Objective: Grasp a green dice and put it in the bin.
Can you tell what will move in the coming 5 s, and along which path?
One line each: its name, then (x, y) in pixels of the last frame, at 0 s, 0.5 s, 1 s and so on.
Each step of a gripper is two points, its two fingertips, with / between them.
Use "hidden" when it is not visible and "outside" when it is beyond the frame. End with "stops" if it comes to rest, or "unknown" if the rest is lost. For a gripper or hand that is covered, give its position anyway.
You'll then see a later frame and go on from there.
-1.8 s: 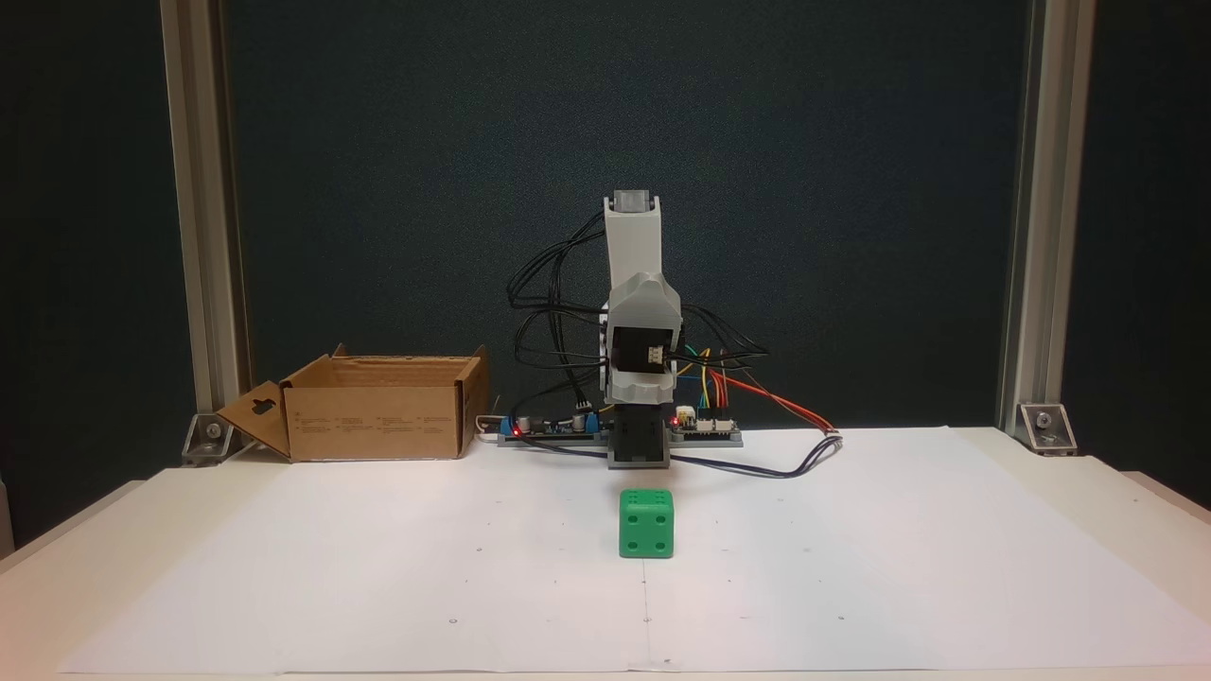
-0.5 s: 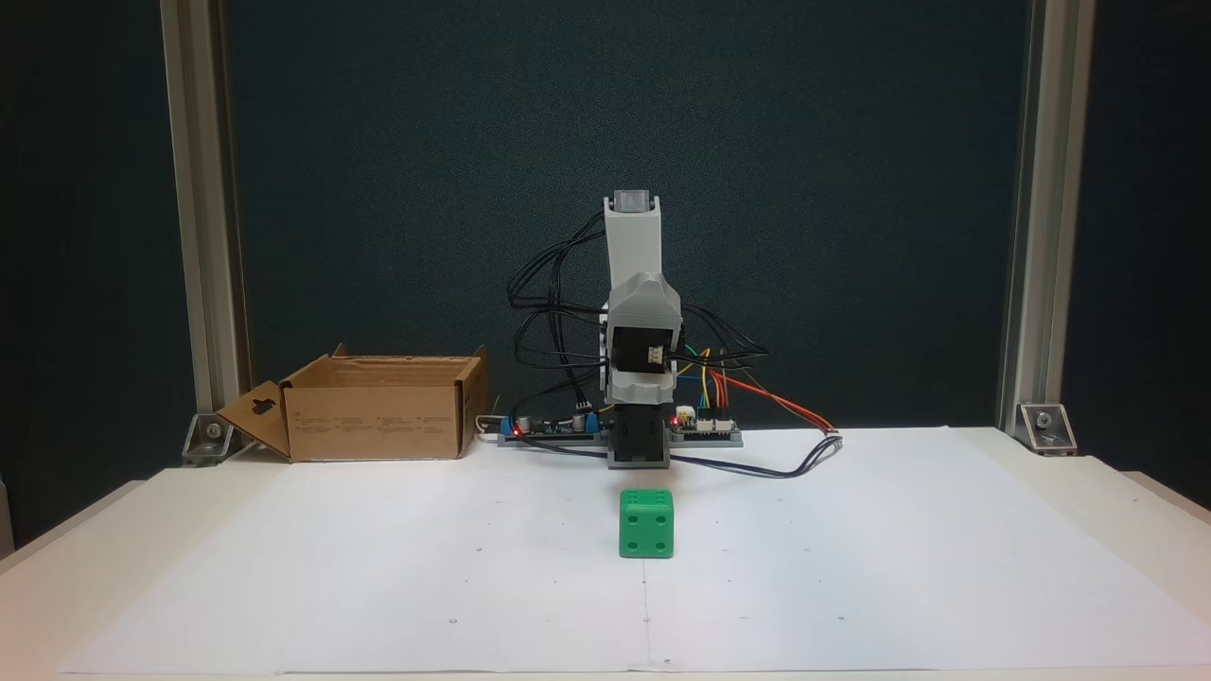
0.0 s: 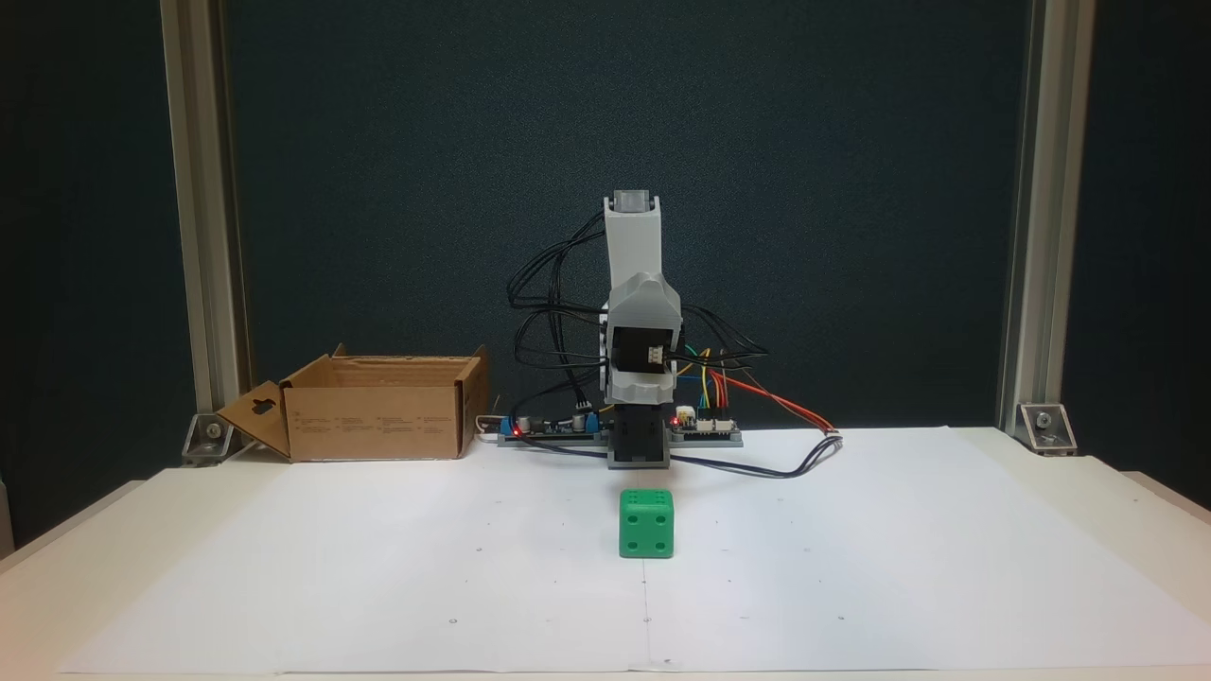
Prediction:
gripper: (657, 297)/(655, 379) (635, 319)/(634, 397) (664, 360)/(657, 401) (659, 379)/(652, 399) (642, 432)/(648, 435) (651, 449)/(655, 449) (650, 483)/(655, 471) (653, 540)/(658, 514) (653, 559)/(658, 529) (653, 573)/(658, 539) (648, 576)/(654, 543)

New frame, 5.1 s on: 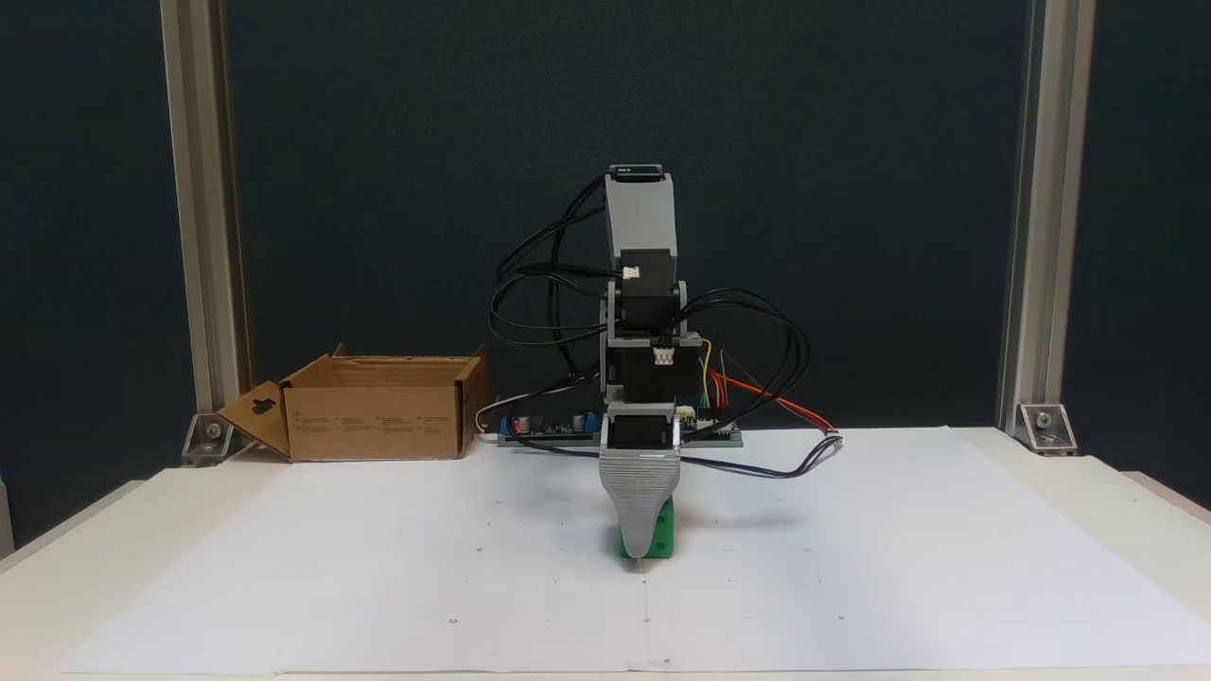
green dice: (647, 524) (647, 524) (647, 523) (645, 519) (618, 373) (572, 322) (448, 321) (397, 356) (392, 371) hidden hidden
gripper: (646, 576)/(653, 543) (639, 577)/(648, 547) (644, 577)/(650, 551) (646, 569)/(651, 552) (608, 423)/(619, 420) (563, 354)/(582, 356) (400, 334)/(434, 339) (362, 363)/(392, 367) (346, 368)/(391, 374) (295, 272)/(350, 303) (416, 215)/(456, 275)

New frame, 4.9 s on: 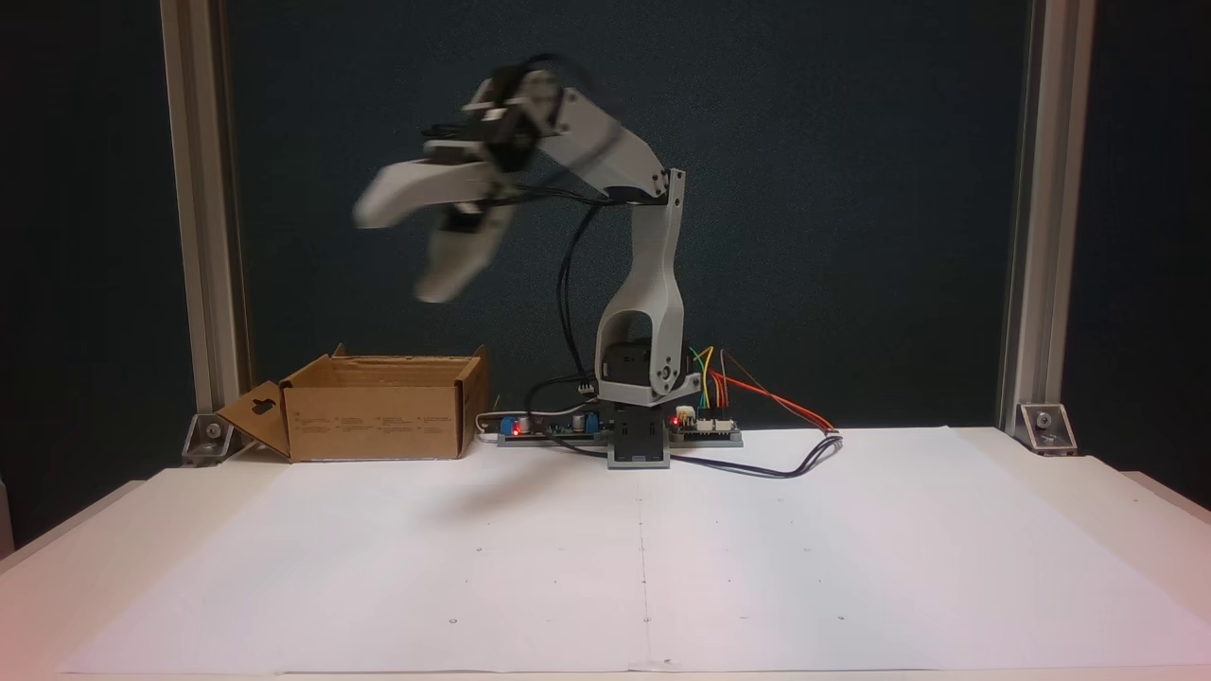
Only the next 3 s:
gripper: (347, 223)/(398, 277) (624, 253)/(627, 314) (665, 192)/(662, 280) (661, 265)/(659, 349) (648, 254)/(647, 340) (638, 280)/(637, 363) (638, 292)/(638, 372)

